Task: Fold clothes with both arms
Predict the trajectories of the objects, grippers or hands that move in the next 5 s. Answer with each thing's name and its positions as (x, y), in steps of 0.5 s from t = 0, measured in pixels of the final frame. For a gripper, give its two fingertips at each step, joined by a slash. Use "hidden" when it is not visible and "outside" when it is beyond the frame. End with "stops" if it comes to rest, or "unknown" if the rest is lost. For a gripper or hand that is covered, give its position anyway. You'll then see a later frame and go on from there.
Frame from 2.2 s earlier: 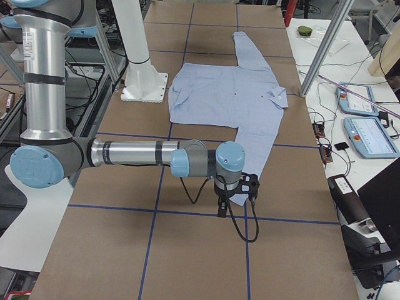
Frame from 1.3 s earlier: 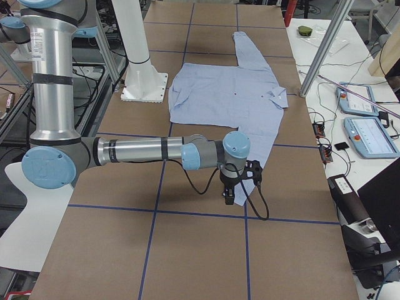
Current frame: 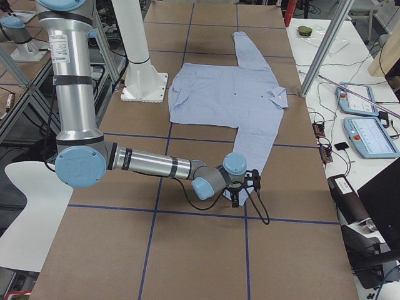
light blue long-sleeved shirt: (236, 103) (236, 103) (236, 103) (236, 103) (236, 101) (236, 100) (236, 99) (234, 95) (233, 92) stops
robot's right gripper: (233, 185)/(234, 203) (231, 187)/(232, 201) (229, 189)/(230, 201) (229, 192)/(229, 198) (229, 193)/(229, 197) (233, 182)/(233, 182) (247, 133)/(247, 133) (254, 76)/(254, 76) (249, 55)/(249, 55) (243, 59)/(243, 59) (239, 60)/(241, 67)

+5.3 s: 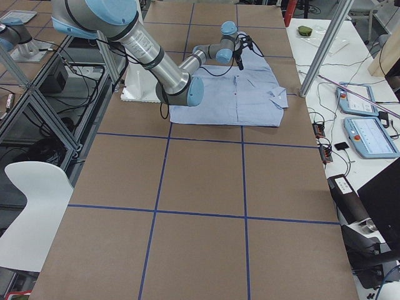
robot's left gripper: outside (236, 4)/(235, 8) (236, 19)/(238, 23) (240, 28)/(242, 32) (239, 32)/(241, 35) (239, 33)/(240, 35) (239, 33)/(240, 35) (240, 33)/(240, 33) (247, 29)/(247, 29) (252, 38)/(252, 38) (259, 49)/(259, 49)
robot's right gripper: (238, 59)/(242, 70) (241, 70)/(244, 81) (237, 85)/(242, 96) (235, 88)/(240, 101) (235, 89)/(240, 101) (235, 89)/(240, 101) (235, 89)/(240, 101) (235, 90)/(240, 102) (229, 100)/(233, 113) (219, 114)/(222, 127) (216, 118)/(218, 132)

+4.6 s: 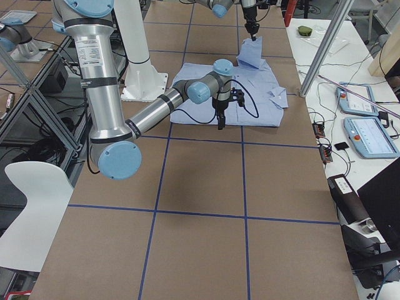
robot's left gripper: (254, 42)/(254, 42) (259, 50)/(259, 50) (251, 63)/(251, 63) (242, 84)/(242, 84) (229, 92)/(232, 93) (223, 80)/(230, 82) (219, 65)/(225, 67) (218, 60)/(223, 63) stops
robot's right gripper: (217, 116)/(220, 129) (216, 119)/(218, 132) (215, 119)/(218, 133) (216, 119)/(218, 132) (217, 115)/(220, 129) (211, 109)/(212, 123) (198, 107)/(196, 120) (185, 112)/(182, 124) (177, 114)/(173, 126) (174, 116)/(170, 126) (173, 119)/(171, 124)

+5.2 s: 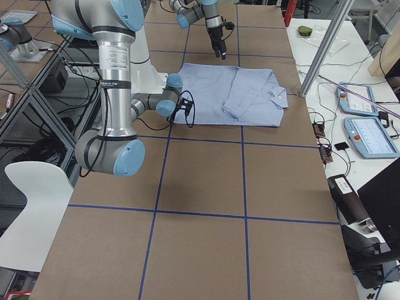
light blue long-sleeved shirt: (228, 96) (228, 96) (228, 96) (229, 95) (229, 95) (229, 95) (229, 95) (229, 95) (226, 92) (222, 88) (218, 85)
robot's left gripper: (218, 58)/(224, 60) (218, 58)/(224, 61) (210, 59)/(214, 62) (195, 60)/(198, 65) (189, 61)/(191, 67) (186, 63)/(188, 68) (186, 65)/(188, 68) (187, 65)/(187, 65) (184, 55)/(184, 55) (174, 49)/(174, 49) (169, 46)/(169, 46)
robot's right gripper: (172, 120)/(171, 123) (172, 120)/(172, 120) (172, 115)/(172, 115) (176, 112)/(175, 112) (177, 110)/(177, 110) (177, 109)/(177, 110) (178, 109)/(177, 110) (178, 109)/(178, 109) (176, 102)/(176, 103) (167, 92)/(167, 92) (164, 87)/(164, 88)

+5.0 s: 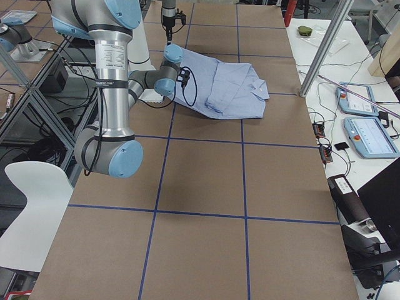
light blue long-sleeved shirt: (218, 85) (223, 86) (227, 88) (230, 89) (231, 88) (233, 88) (235, 88) (236, 88) stops
robot's left gripper: (170, 46)/(170, 46) (186, 47)/(186, 47) (206, 48)/(206, 48) (212, 53)/(212, 53) (216, 52)/(216, 52) (224, 49)/(224, 49) (230, 50)/(230, 50) (240, 50)/(240, 50) (244, 53)/(244, 53) stops
robot's right gripper: (165, 87)/(165, 88) (184, 89)/(184, 89) (204, 94)/(204, 95) (215, 101)/(215, 102) (224, 102)/(224, 103) (233, 101)/(233, 101) (240, 102)/(240, 102) (248, 103)/(248, 103) (255, 103)/(254, 104) (259, 103)/(259, 103) (261, 101)/(261, 102)

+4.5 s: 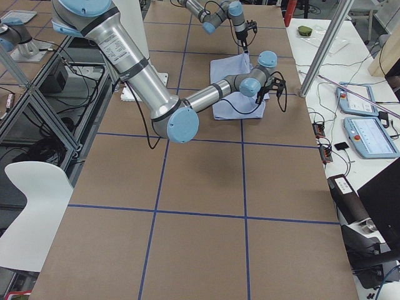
robot's left gripper: (246, 53)/(246, 53) (246, 53)/(247, 53) (248, 47)/(249, 52) (247, 38)/(249, 45) stops
robot's right gripper: (259, 103)/(259, 103) (261, 101)/(261, 102) (260, 98)/(258, 106) (239, 102)/(236, 116) (223, 108)/(221, 121) (222, 112)/(220, 123) (221, 115)/(221, 119) (222, 115)/(222, 117) (223, 115)/(222, 119) (223, 117)/(223, 118) (221, 112)/(221, 112)

